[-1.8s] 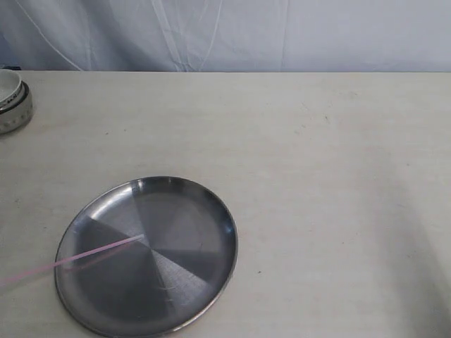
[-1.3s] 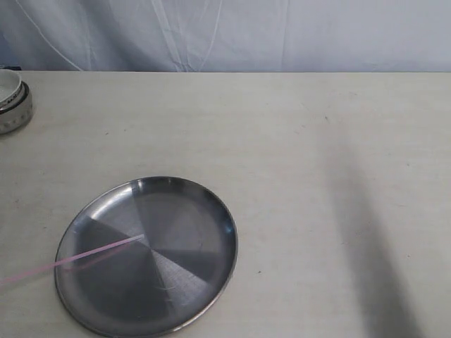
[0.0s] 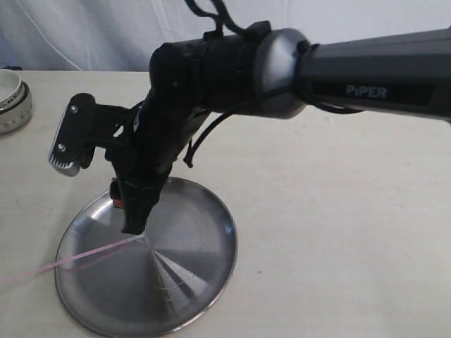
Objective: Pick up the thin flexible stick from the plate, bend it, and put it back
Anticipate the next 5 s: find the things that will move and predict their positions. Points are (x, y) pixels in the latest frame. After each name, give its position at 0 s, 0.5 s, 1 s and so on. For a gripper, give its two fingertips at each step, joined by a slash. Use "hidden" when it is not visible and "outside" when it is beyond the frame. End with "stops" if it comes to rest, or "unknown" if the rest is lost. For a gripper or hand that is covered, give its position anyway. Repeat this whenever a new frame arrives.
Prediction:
thin pink flexible stick: (71, 259) (71, 259) (71, 259) (71, 259) (71, 259) (71, 261) (73, 260) (83, 254) (91, 247) (91, 249) (89, 225)
right gripper: (117, 206)/(121, 197) (105, 248)/(111, 228) (103, 264)/(109, 240) (107, 263)/(112, 239) (112, 262)/(116, 238) (120, 254)/(120, 243) (125, 250)/(125, 243) (134, 245)/(134, 239) (141, 240)/(141, 234) (140, 244)/(140, 238) (140, 228)/(140, 222)

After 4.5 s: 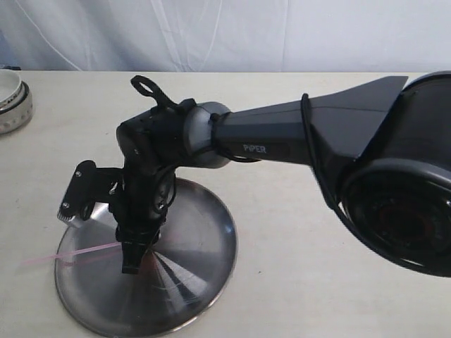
thin pink flexible stick: (91, 249) (89, 225) (95, 196) (105, 161) (122, 148) (126, 136) (126, 133) (127, 131) (127, 128) (126, 121) (127, 116)
left gripper: outside outside outside outside outside (6, 69)/(0, 66) (54, 69)/(38, 59) (85, 79)/(71, 68) (103, 87)/(93, 76) (103, 82)/(93, 71) (102, 77)/(92, 66)
right gripper: (140, 244)/(140, 238) (140, 228)/(140, 222) (144, 210)/(146, 203) (155, 191)/(158, 185) (170, 191)/(174, 184) (172, 183)/(177, 174) (171, 180)/(176, 172) (171, 181)/(176, 172) (165, 185)/(175, 168) (145, 184)/(168, 153) (144, 163)/(158, 145)

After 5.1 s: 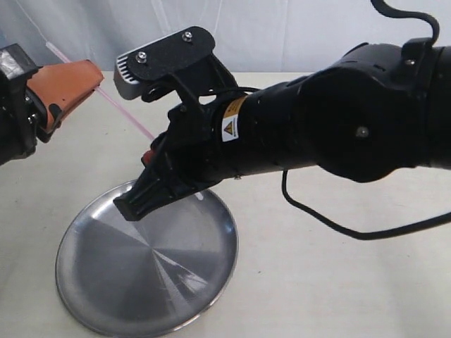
thin pink flexible stick: (127, 115) (126, 111) (147, 92) (168, 73) (168, 80) (169, 88) (170, 99) (171, 110) (170, 117) (167, 126) (163, 132)
left gripper: (102, 76)/(92, 66) (103, 73)/(93, 62) (128, 86)/(119, 74) (152, 99)/(145, 86) (157, 107)/(150, 96) (162, 115)/(155, 105) (168, 125)/(162, 114) (173, 134)/(167, 122) (173, 140)/(168, 128) (169, 149)/(166, 138) (163, 154)/(162, 143)
right gripper: (144, 159)/(156, 144) (144, 154)/(156, 139) (166, 110)/(173, 98) (187, 66)/(190, 58) (185, 70)/(188, 62) (183, 75)/(186, 67) (180, 83)/(184, 75) (177, 90)/(181, 83) (172, 98)/(177, 91) (164, 109)/(171, 101) (159, 116)/(165, 109)

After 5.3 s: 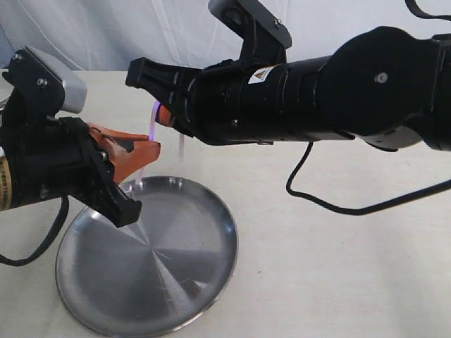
thin pink flexible stick: (160, 132) (156, 136) (151, 138) (154, 127) (157, 116) (159, 95) (168, 77) (183, 149) (183, 237) (180, 256) (180, 256)
left gripper: (159, 153)/(158, 143) (154, 151)/(149, 142) (150, 155)/(144, 145) (157, 168)/(144, 147) (165, 181)/(143, 148) (159, 184)/(126, 145) (89, 161)/(56, 133) (34, 146)/(15, 122) (15, 141)/(1, 116) (71, 142)/(60, 132) (116, 115)/(109, 105)
right gripper: (158, 118)/(164, 110) (155, 122)/(162, 113) (151, 129)/(159, 120) (155, 117)/(162, 108) (158, 106)/(165, 97) (161, 94)/(169, 85) (172, 99)/(179, 90) (190, 169)/(195, 159) (181, 219)/(200, 218) (192, 181)/(203, 176) (296, 143)/(304, 136)

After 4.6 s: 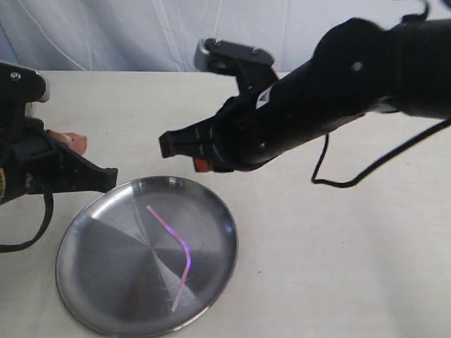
left gripper: (86, 143)/(76, 136) (123, 108)/(117, 98) (103, 104)/(96, 94) (104, 104)/(97, 94) (104, 104)/(97, 94) (104, 104)/(97, 94) (104, 104)/(97, 94) (58, 124)/(53, 116) outside outside outside
right gripper: (197, 170)/(204, 162) (321, 136)/(328, 130) (335, 144)/(341, 137) outside outside outside outside outside outside outside outside

